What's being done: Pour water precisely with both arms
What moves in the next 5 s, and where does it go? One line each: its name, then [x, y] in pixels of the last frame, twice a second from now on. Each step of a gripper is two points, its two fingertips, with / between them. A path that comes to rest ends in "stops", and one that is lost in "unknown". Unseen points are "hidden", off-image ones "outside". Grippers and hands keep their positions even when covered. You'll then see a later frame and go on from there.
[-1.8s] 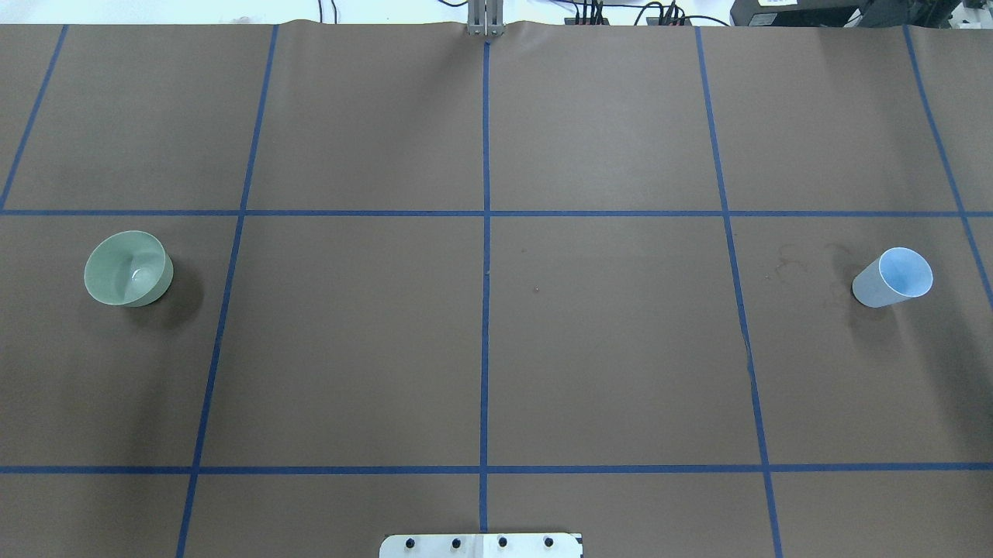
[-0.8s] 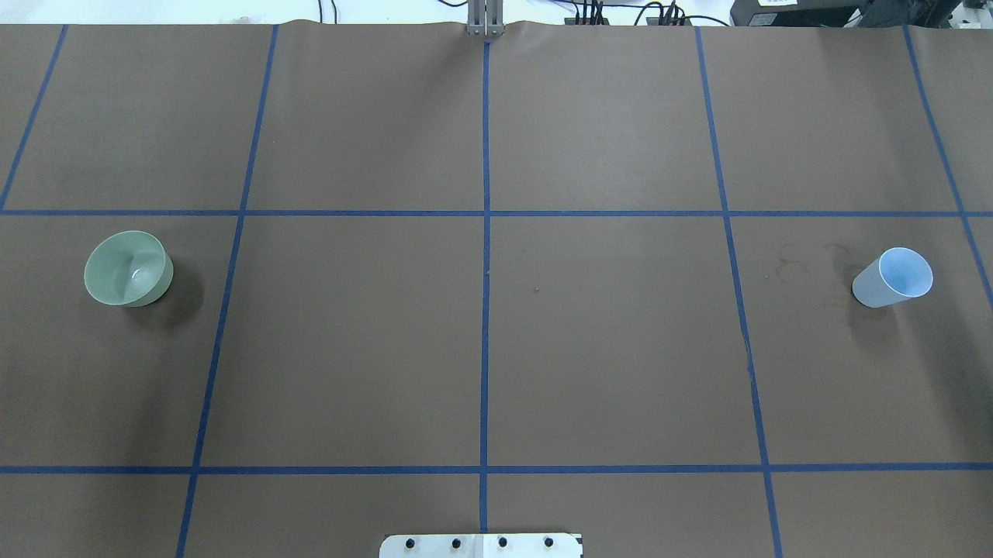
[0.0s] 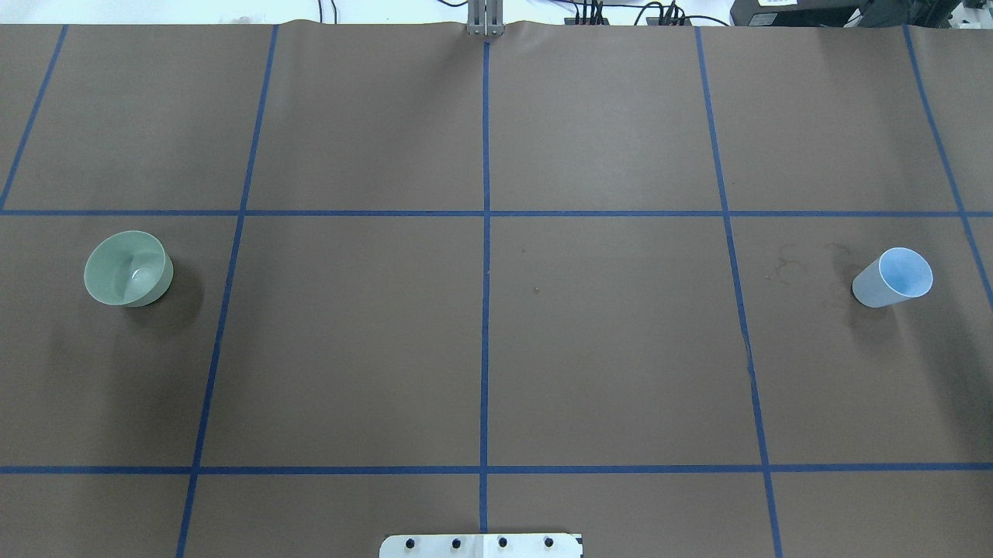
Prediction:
pale green bowl: [129, 270] [129, 270] [129, 270] [129, 270] [139, 266] [231, 252] [377, 246] [453, 252] [477, 257] [486, 260] [486, 262]
robot's left gripper: outside outside/[48, 261] [41, 257]/[95, 258] [64, 264]/[115, 266] [99, 270]/[109, 270] [177, 255]/[178, 255] [348, 261]/[350, 261] [431, 265]/[433, 264] [445, 266]/[447, 266] stops

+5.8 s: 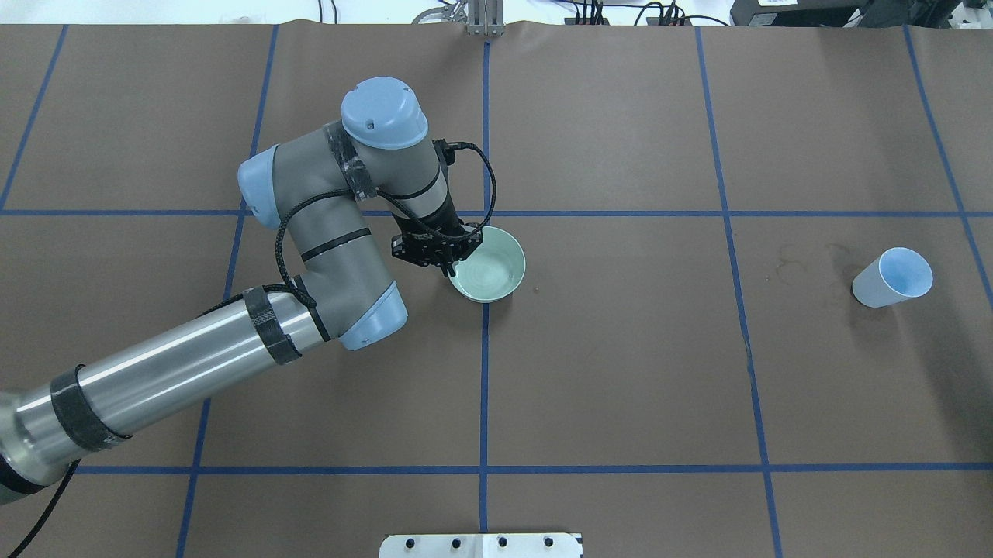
robot's left gripper: [449, 272]/[451, 272] [446, 274]/[458, 272] [443, 261]/[467, 257] [358, 256]/[401, 248] [327, 259]/[370, 250] stops
robot's right gripper: outside outside outside [962, 238]/outside [944, 287]/[979, 258] [935, 308]/[968, 273] [909, 316]/[941, 282] [883, 308]/[917, 276] [873, 298]/[910, 268] [873, 294]/[910, 263] [869, 292]/[905, 261]

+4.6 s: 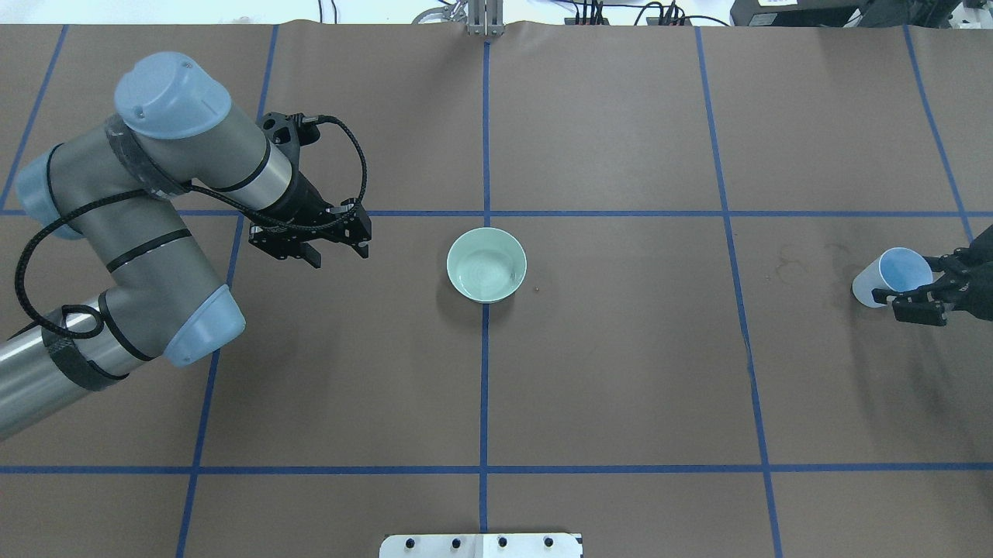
light blue cup: [892, 277] [892, 277] [891, 276] [886, 274] [863, 264] [815, 239] [720, 229] [604, 247] [558, 263] [538, 261] [529, 254]
robot's left gripper: [321, 262]/[364, 253] [321, 262]/[364, 253] [321, 262]/[365, 253] [321, 262]/[365, 253] [322, 261]/[365, 252] [318, 263]/[361, 255] [312, 266]/[355, 257] [303, 262]/[345, 253] [298, 261]/[340, 252] [297, 261]/[339, 252] [268, 262]/[310, 254]
robot's right gripper: [873, 294]/[910, 263] [867, 291]/[904, 260] [866, 288]/[903, 258] [865, 286]/[897, 260] [849, 277]/[875, 255] [790, 242]/[817, 225] [691, 225]/[723, 209] [576, 256]/[612, 236] [535, 275]/[569, 249] [520, 273]/[552, 244] [526, 274]/[552, 240]

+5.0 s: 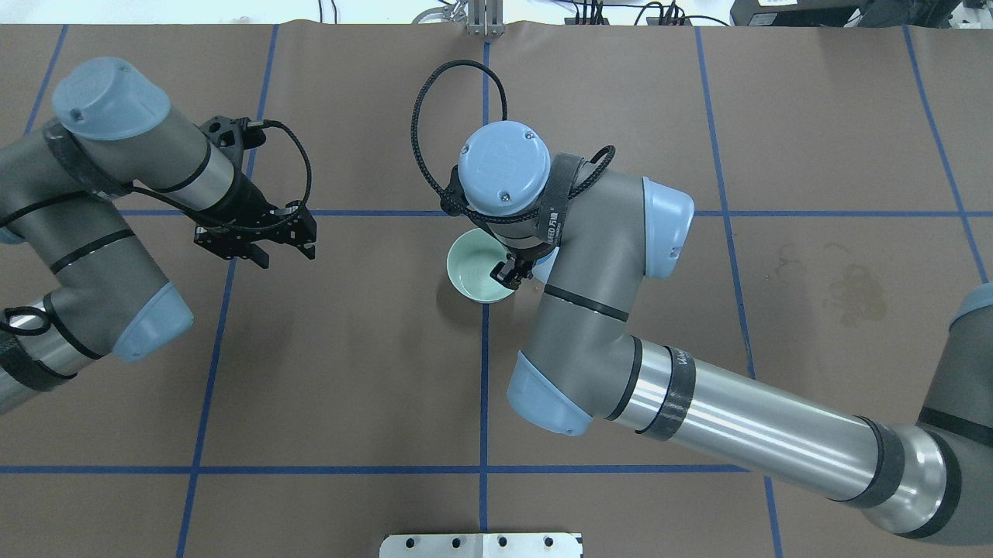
light blue cup: [529, 254] hidden hidden [541, 237] [541, 234] [541, 230] [539, 225] [536, 219] [561, 223] [634, 237] [733, 240]
robot's left gripper: [272, 262]/[314, 254] [221, 264]/[264, 259] [210, 267]/[252, 262] [200, 271]/[243, 267] [194, 274]/[237, 270] [191, 277]/[234, 272] [188, 280]/[231, 275] [187, 279]/[230, 275] [192, 276]/[235, 272] [208, 267]/[251, 262] [213, 262]/[258, 256]
robot's right gripper: [526, 275]/[552, 240] [520, 273]/[538, 234] [529, 266]/[536, 223] [533, 264]/[532, 221] [535, 261]/[529, 218] [539, 257]/[530, 214] [536, 248]/[524, 205] [534, 245]/[521, 201] [543, 248]/[541, 204] [618, 254]/[642, 218] [726, 251]/[763, 226]

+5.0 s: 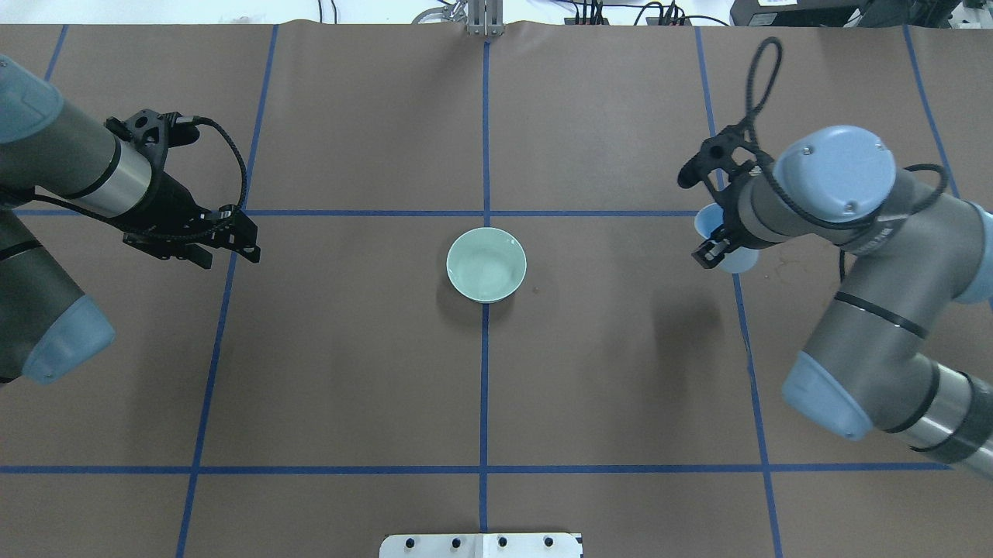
light blue cup: [726, 239] [835, 264] [887, 264] [891, 253] [873, 244] [872, 241] [869, 246] [869, 250] stops
robot's right gripper: [721, 251]/[757, 224] [803, 270]/[846, 256] [858, 263]/[902, 259] [867, 246]/[911, 251] [848, 236]/[889, 243] [851, 231]/[892, 239] [847, 238]/[888, 246] [846, 243]/[887, 250] [842, 243]/[900, 253] [843, 244]/[901, 254] [867, 235]/[926, 244]

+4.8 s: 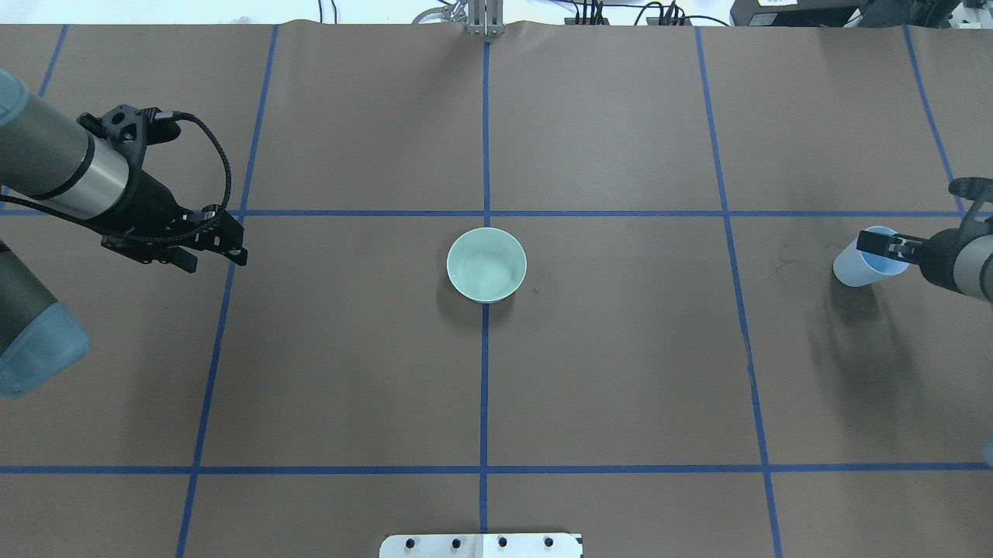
pale green bowl: [487, 265] [487, 265] [487, 265] [487, 265] [487, 265] [487, 265] [468, 255] [273, 266] [140, 271] [91, 291] [84, 298]
robot's left gripper: [198, 266]/[244, 260] [228, 263]/[275, 255] [342, 259]/[387, 250] [410, 264]/[454, 257] [431, 275]/[468, 269] [449, 276]/[455, 275] [409, 262]/[410, 261] [225, 272]/[226, 272] [98, 276]/[99, 276] [49, 293]/[51, 293] [12, 291]/[48, 291]
robot's right gripper: [857, 240]/[916, 249] [896, 223]/[956, 230] [963, 219]/outside outside outside outside outside outside outside stops

